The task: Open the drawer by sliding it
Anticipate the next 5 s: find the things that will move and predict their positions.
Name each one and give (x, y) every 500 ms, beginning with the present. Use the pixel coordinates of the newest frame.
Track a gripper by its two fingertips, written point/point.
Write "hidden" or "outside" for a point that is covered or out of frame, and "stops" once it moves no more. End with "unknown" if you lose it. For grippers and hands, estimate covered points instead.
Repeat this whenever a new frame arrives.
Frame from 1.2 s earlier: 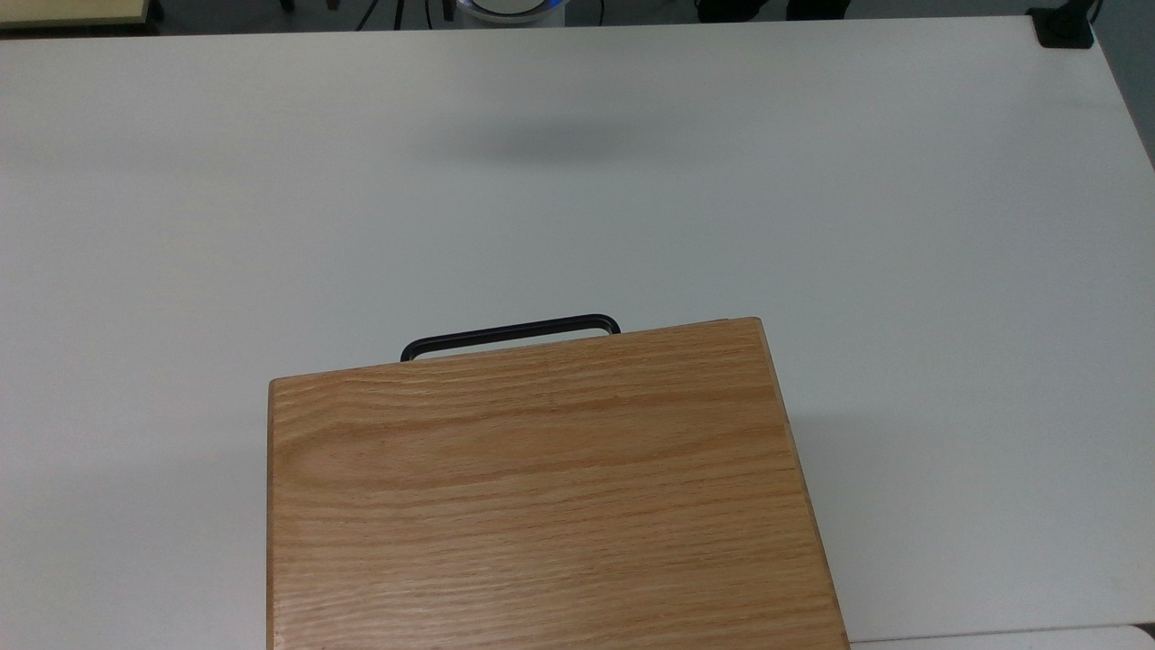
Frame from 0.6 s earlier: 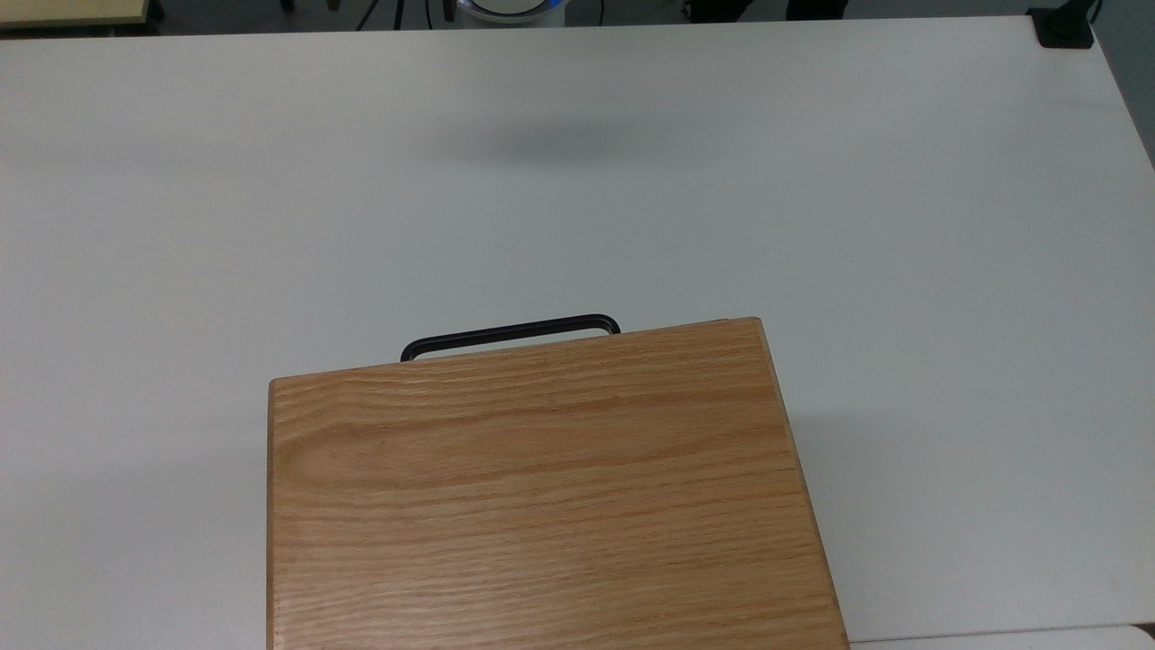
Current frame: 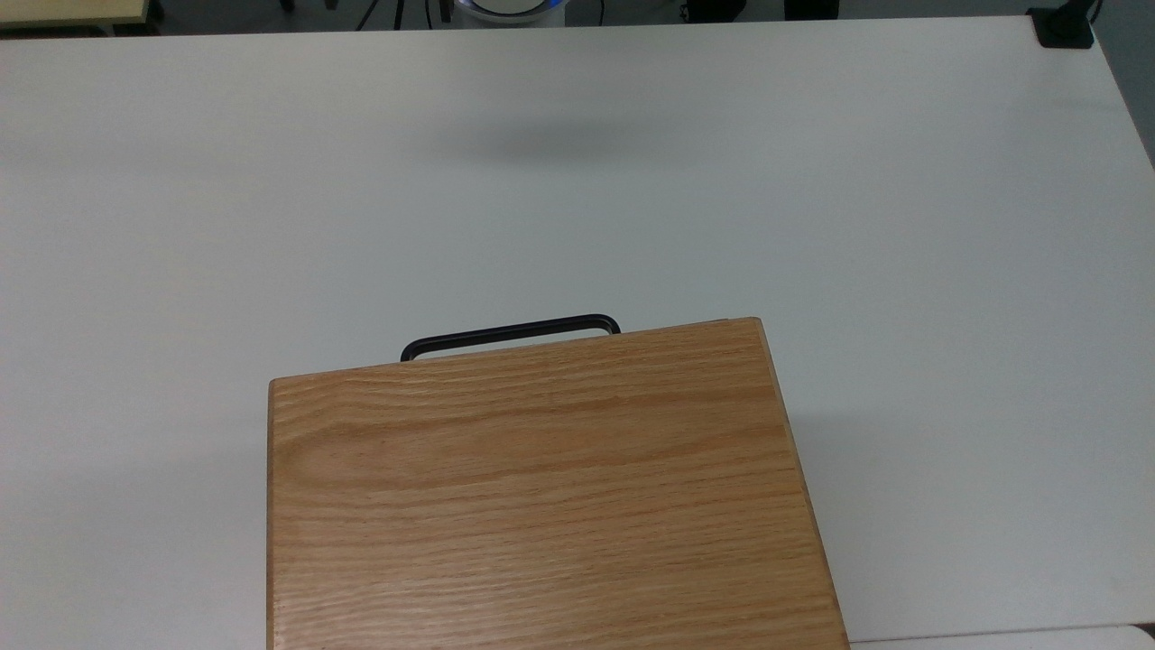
wooden drawer with black handle: (532, 480) (532, 480) (532, 480) (532, 480) (532, 481) (532, 482) (532, 482) (532, 476) (527, 427) (520, 362) (515, 318)
gripper: outside/(447, 10) (350, 4)/(443, 37) (458, 144)/(497, 204) (473, 248)/(479, 278) (473, 299)/(477, 324) (472, 316)/(474, 336) (455, 331)/(455, 352) (452, 341)/(452, 350) (449, 294)/(451, 303) (446, 216)/(449, 227) (448, 183)/(451, 194)

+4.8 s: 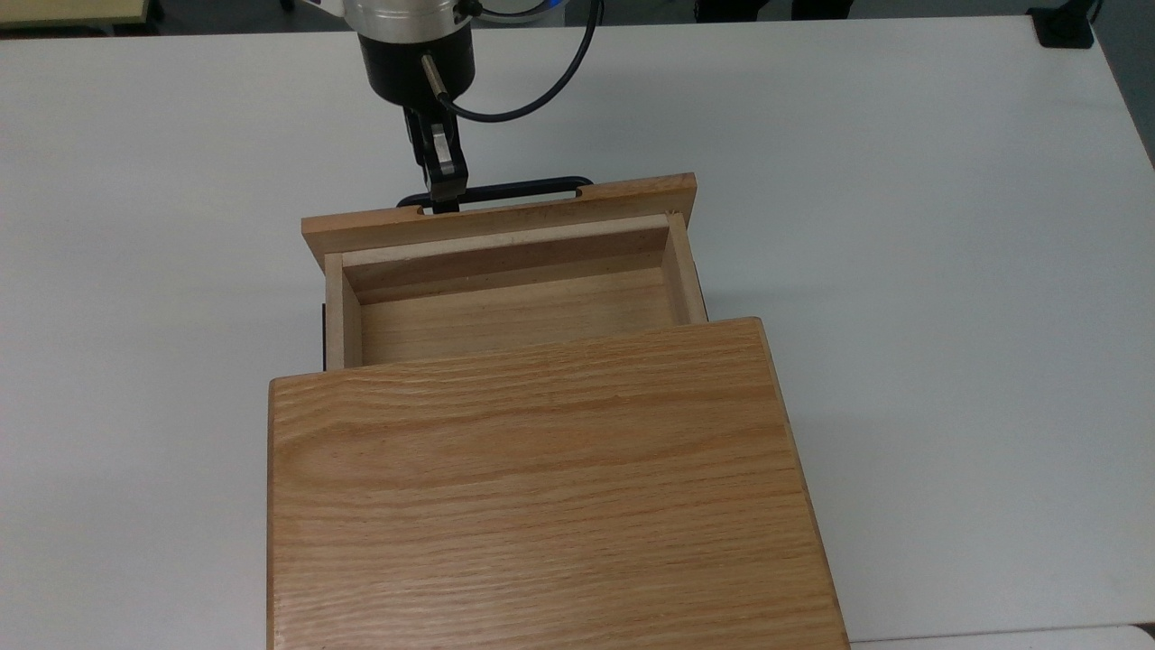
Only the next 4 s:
wooden drawer with black handle: (516, 332) (513, 295) (507, 259) (506, 244) (510, 260) stops
gripper: (447, 195)/(449, 205) (448, 158)/(452, 169) (449, 124)/(452, 134) (443, 105)/(449, 120) (429, 63)/(459, 134) (434, 31)/(468, 102) (419, 2)/(490, 55) outside/(494, 5) (357, 20)/(460, 33)

